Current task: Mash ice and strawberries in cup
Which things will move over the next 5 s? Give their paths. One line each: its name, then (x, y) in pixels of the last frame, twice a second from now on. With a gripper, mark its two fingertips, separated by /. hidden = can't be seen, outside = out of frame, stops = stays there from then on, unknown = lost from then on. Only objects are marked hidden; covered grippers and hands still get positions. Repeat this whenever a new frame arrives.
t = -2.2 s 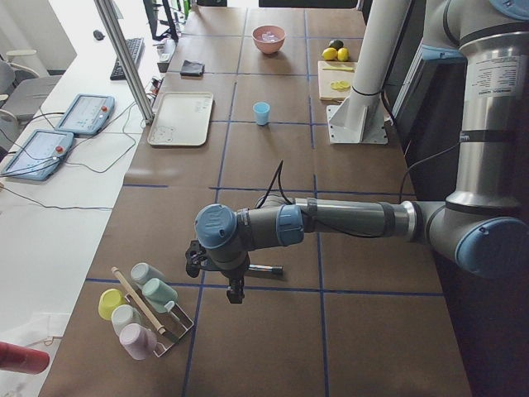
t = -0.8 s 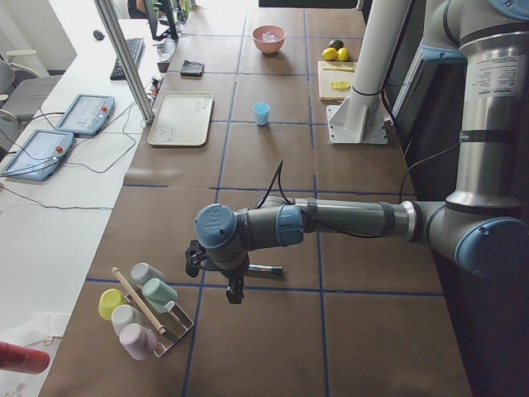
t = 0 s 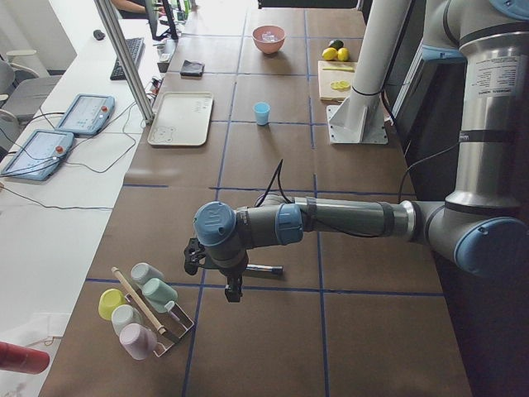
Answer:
clear ice cube: (270, 39) (270, 39) (270, 39) (270, 39) (270, 39) (270, 39) (270, 39) (269, 38) (264, 34) (260, 32) (254, 56)
robot's right gripper: (259, 10)/(261, 4) (262, 20)/(264, 13) (265, 29)/(268, 22) (267, 33)/(270, 27) (269, 39)/(272, 32) (270, 41)/(272, 34) (271, 42)/(273, 36) (269, 42)/(270, 38) (268, 33)/(268, 32) (258, 32)/(259, 30) (250, 54)/(251, 51)

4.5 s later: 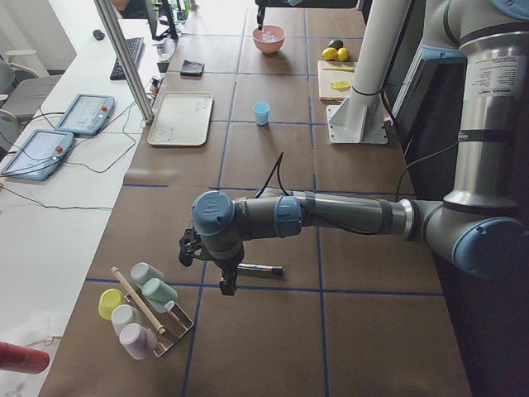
clear ice cube: (260, 30) (254, 54) (254, 73) (257, 89) (259, 103) (259, 103) (259, 103) hidden hidden hidden hidden
robot's right gripper: (260, 31)/(260, 29) (250, 51)/(251, 49) (252, 84)/(253, 81) (257, 102)/(258, 100) (257, 104)/(258, 101) (257, 104)/(258, 101) (256, 104)/(258, 101) (255, 105)/(258, 98) (254, 105)/(259, 94) (250, 83)/(255, 73) (255, 47)/(257, 38)

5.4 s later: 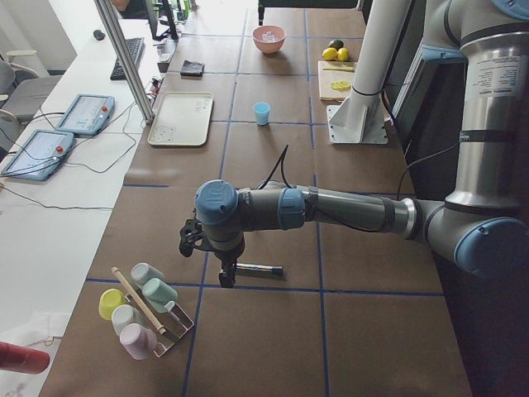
clear ice cube: (269, 36) (269, 36) (269, 36) (269, 36) (269, 36) (269, 36) (270, 35) (271, 31) (273, 27) (274, 25) (264, 40)
robot's right gripper: (260, 26)/(260, 17) (265, 24)/(265, 16) (265, 30)/(265, 22) (267, 34)/(267, 26) (268, 37)/(269, 28) (269, 38)/(269, 31) (269, 38)/(269, 32) (270, 38)/(269, 33) (269, 35)/(269, 33) (273, 26)/(273, 24) (259, 32)/(259, 30)

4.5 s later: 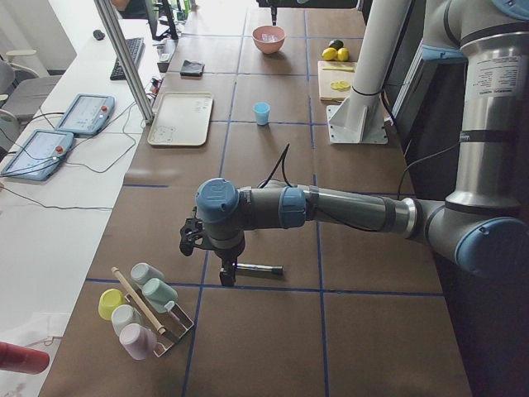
clear ice cube: (274, 24) (265, 38) (255, 53) (257, 74) (259, 95) hidden hidden hidden hidden hidden hidden
robot's right gripper: (273, 26)/(273, 24) (261, 31)/(261, 29) (254, 55)/(255, 53) (258, 90)/(259, 88) (259, 104)/(260, 101) (259, 104)/(260, 101) (259, 105)/(261, 101) (259, 106)/(261, 98) (257, 106)/(261, 94) (252, 78)/(256, 68) (255, 40)/(258, 31)

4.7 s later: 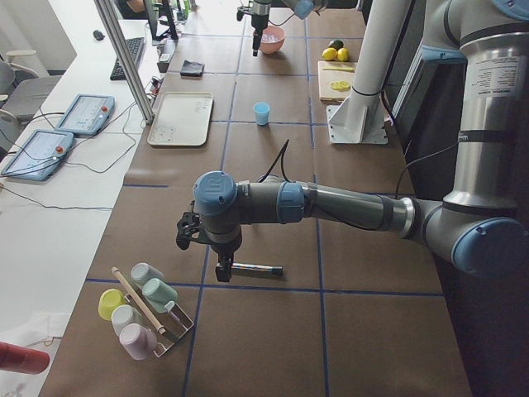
clear ice cube: (264, 38) (264, 38) (264, 38) (264, 38) (264, 38) (264, 38) (264, 38) (264, 38) (263, 34) (260, 41) (257, 49)
robot's right gripper: (253, 58)/(256, 49) (258, 29)/(259, 21) (264, 24)/(264, 16) (261, 32)/(262, 24) (264, 39)/(266, 31) (265, 40)/(266, 34) (262, 41)/(263, 35) (263, 40)/(264, 35) (262, 34)/(263, 32) (258, 28)/(258, 26) (253, 46)/(253, 44)

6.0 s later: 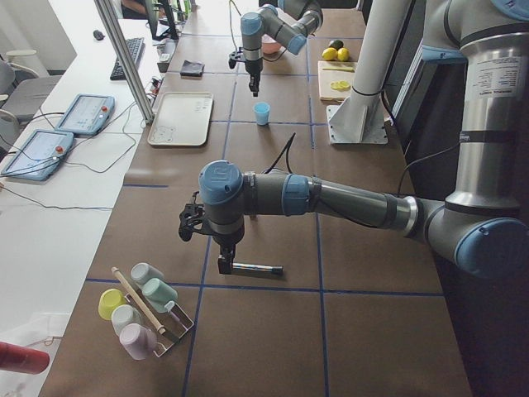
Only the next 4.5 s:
robot's left gripper: (229, 269)/(234, 239) (229, 269)/(234, 238) (229, 269)/(234, 239) (229, 269)/(234, 238) (227, 265)/(233, 235) (231, 226)/(237, 200) (244, 199)/(246, 178) (246, 211)/(248, 191) (249, 221)/(251, 202) (251, 221)/(252, 204)
robot's right gripper: (254, 97)/(255, 94) (257, 101)/(258, 98) (258, 102)/(259, 99) (258, 104)/(259, 98) (254, 102)/(258, 90) (243, 78)/(247, 68) (235, 39)/(236, 30) (242, 15)/(241, 8) (250, 12)/(249, 5) (251, 12)/(249, 5)

